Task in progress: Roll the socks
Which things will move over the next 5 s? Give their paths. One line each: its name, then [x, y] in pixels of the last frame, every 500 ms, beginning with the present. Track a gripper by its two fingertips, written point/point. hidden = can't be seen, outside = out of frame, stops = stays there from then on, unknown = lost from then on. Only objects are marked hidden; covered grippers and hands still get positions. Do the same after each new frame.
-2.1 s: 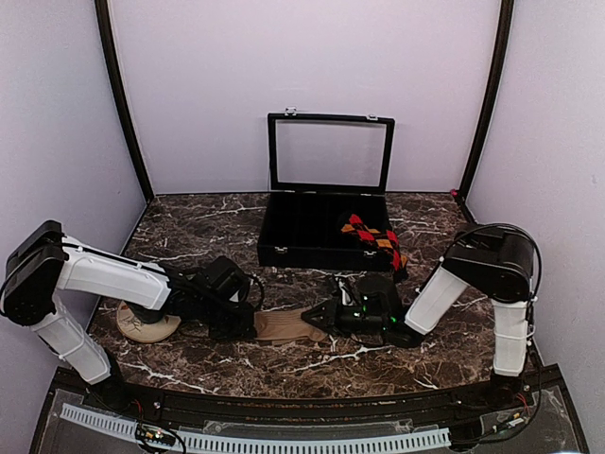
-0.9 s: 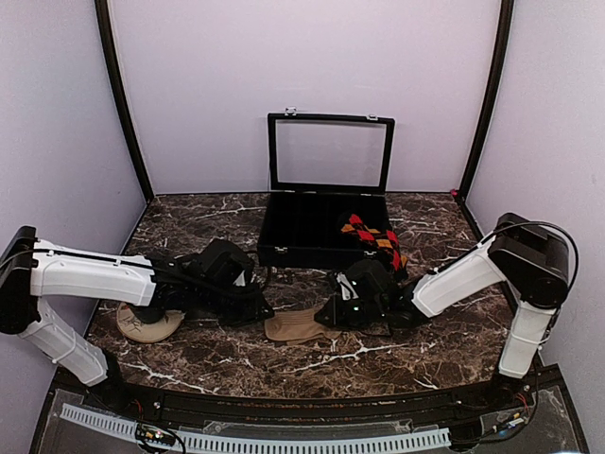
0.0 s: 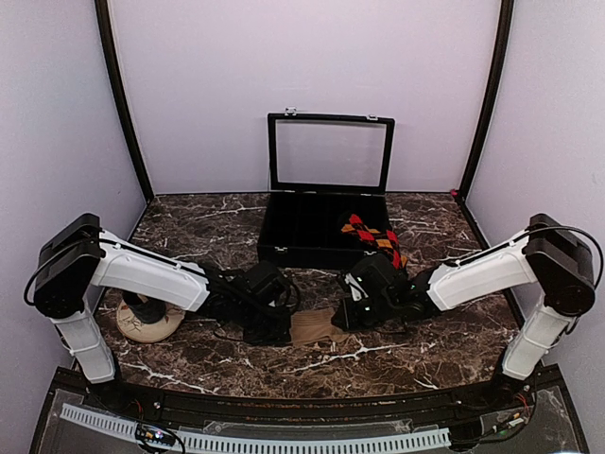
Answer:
tan ribbed sock: [310, 326] [311, 325] [315, 324] [311, 317] [310, 310] [311, 306] [314, 306] [310, 306] [298, 317] stops
left gripper: [290, 341]/[290, 335] [289, 336]/[289, 329] [299, 318]/[299, 311] [301, 308]/[301, 301] [299, 298]/[300, 293] [297, 292]/[299, 286] [304, 319]/[306, 313] [294, 331]/[296, 325] [273, 329]/[276, 321] [260, 333]/[272, 320] [265, 350]/[281, 338]
right gripper: [332, 321]/[335, 325] [334, 333]/[337, 338] [321, 347]/[325, 353] [300, 348]/[306, 355] [295, 341]/[301, 347] [315, 312]/[322, 321] [330, 302]/[337, 312] [329, 305]/[336, 316] [313, 330]/[321, 342] [308, 314]/[317, 335] [339, 266]/[346, 282]

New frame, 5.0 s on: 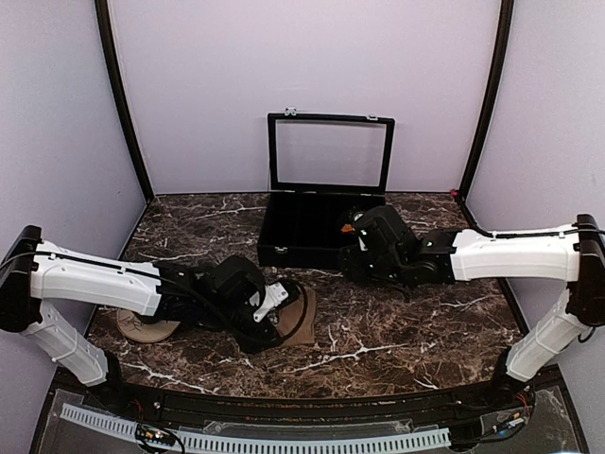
tan ribbed sock: [295, 318] [295, 318] [296, 318] [296, 318] [297, 320] [297, 325] [298, 330] [294, 334] [290, 335] stops
left gripper: [266, 351]/[282, 340] [261, 363]/[280, 353] [266, 363]/[283, 353] [271, 363]/[286, 353] [276, 362]/[289, 354] [279, 360]/[289, 354] [283, 359]/[288, 355] [282, 357]/[286, 353] [278, 358]/[282, 354] stops
right gripper: [341, 262]/[348, 278] [348, 265]/[356, 283] [350, 265]/[358, 283] [351, 265]/[360, 283] [352, 270]/[361, 287] [345, 291]/[356, 305] [339, 313]/[350, 324] [324, 340]/[338, 349] [307, 357]/[322, 365] [294, 361]/[309, 368] [291, 358]/[304, 366]

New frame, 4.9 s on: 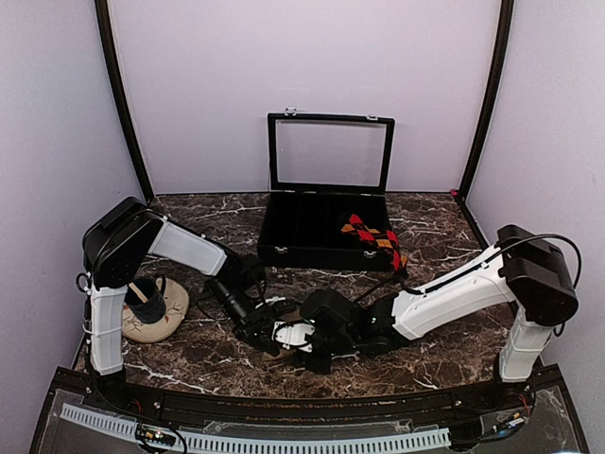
left gripper: [275, 357]/[280, 353] [274, 354]/[278, 350] [270, 352]/[275, 348] [265, 338]/[269, 334] [261, 342]/[270, 335] [258, 350]/[273, 341] [257, 360]/[277, 349] [273, 362]/[301, 337] [289, 358]/[310, 338] [293, 359]/[314, 340] [294, 361]/[317, 342]
right gripper: [291, 358]/[304, 367] [290, 352]/[304, 363] [288, 350]/[300, 358] [284, 353]/[292, 358] [285, 353]/[292, 357] [289, 351]/[294, 355] [291, 350]/[295, 354] [291, 350]/[295, 354] [292, 350]/[296, 354] [295, 349]/[299, 353] [309, 346]/[314, 349]

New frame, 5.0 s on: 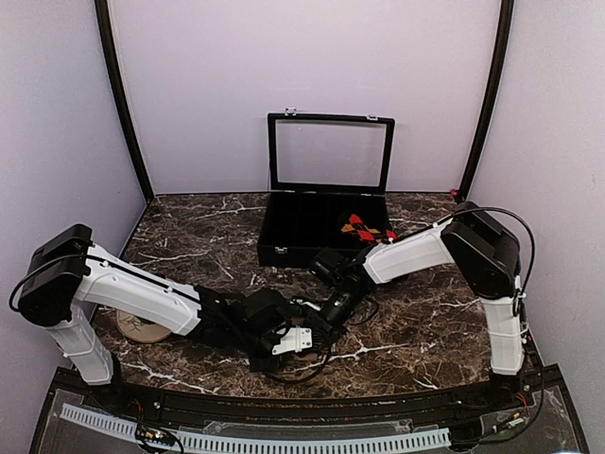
tan ribbed sock: [295, 338] [302, 340] [302, 342] [294, 339] [286, 345] [282, 347] [279, 346] [278, 345] stops
left gripper: [294, 361]/[317, 342] [287, 364]/[294, 359] [288, 364]/[293, 360] [285, 356]/[290, 353] [277, 364]/[282, 360] [274, 364]/[279, 361] [272, 362]/[277, 359] [270, 360]/[275, 357] [267, 344]/[272, 339] [255, 324]/[260, 320] [246, 328]/[253, 322]
right gripper: [310, 345]/[315, 349] [317, 342]/[322, 346] [333, 335]/[339, 340] [325, 340]/[336, 346] [304, 348]/[317, 356] [294, 361]/[308, 367] [291, 361]/[305, 368] [290, 361]/[303, 368] [290, 361]/[302, 368] [288, 361]/[298, 367] [286, 360]/[293, 365]

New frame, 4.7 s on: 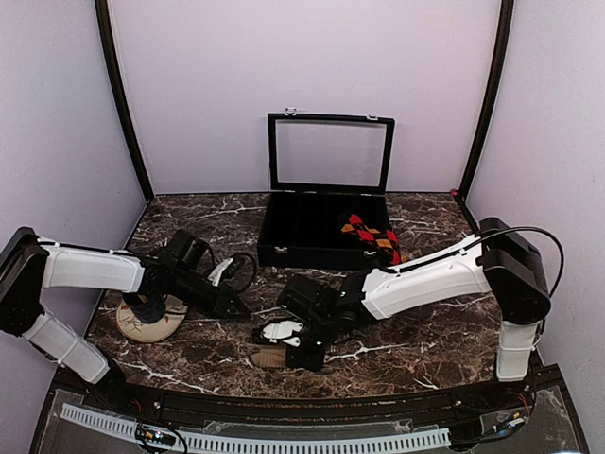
tan ribbed sock: [274, 345] [274, 344] [274, 343] [274, 344] [276, 345] [279, 346] [282, 346] [286, 347] [291, 347] [292, 348] [287, 347]
left gripper: [245, 318]/[251, 313] [246, 337]/[255, 329] [248, 355]/[259, 346] [262, 370]/[273, 363] [266, 374]/[278, 366] [270, 374]/[282, 365] [273, 374]/[285, 365] [277, 373]/[289, 364] stops
right gripper: [285, 361]/[294, 367] [286, 358]/[292, 363] [286, 355]/[290, 359] [286, 358]/[290, 363] [286, 359]/[290, 364] [288, 358]/[293, 362] [291, 356]/[296, 360] [295, 353]/[299, 357] [297, 349]/[303, 353] [295, 339]/[302, 345] [282, 325]/[292, 332]

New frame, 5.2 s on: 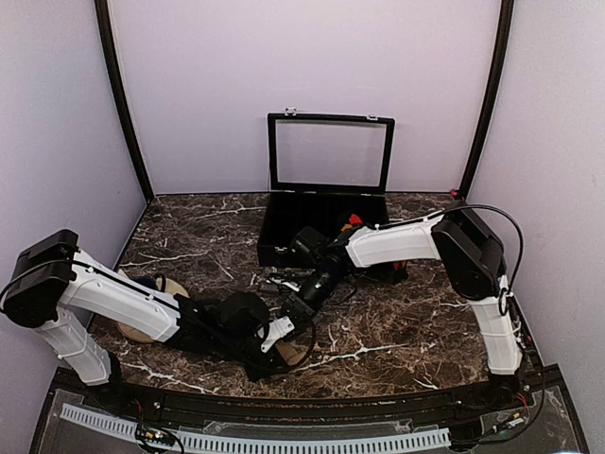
tan ribbed sock: [285, 347] [298, 350] [315, 343] [318, 342] [320, 342] [318, 345] [315, 348] [313, 352] [309, 353] [306, 354] [302, 355]
left gripper: [280, 373]/[289, 367] [292, 376]/[302, 370] [306, 367]/[316, 361] [311, 364]/[319, 359] [316, 360]/[322, 356] [312, 360]/[318, 356] [310, 362]/[315, 357] [308, 363]/[313, 358] [307, 364]/[312, 359] [305, 367]/[309, 362] [298, 367]/[303, 362]
right gripper: [280, 323]/[290, 331] [290, 326]/[299, 333] [307, 308]/[318, 315] [330, 303]/[341, 310] [353, 299]/[363, 306] [351, 313]/[365, 322] [336, 346]/[351, 354] [328, 362]/[342, 371] [319, 369]/[334, 374] [317, 365]/[332, 374] [313, 365]/[329, 374]

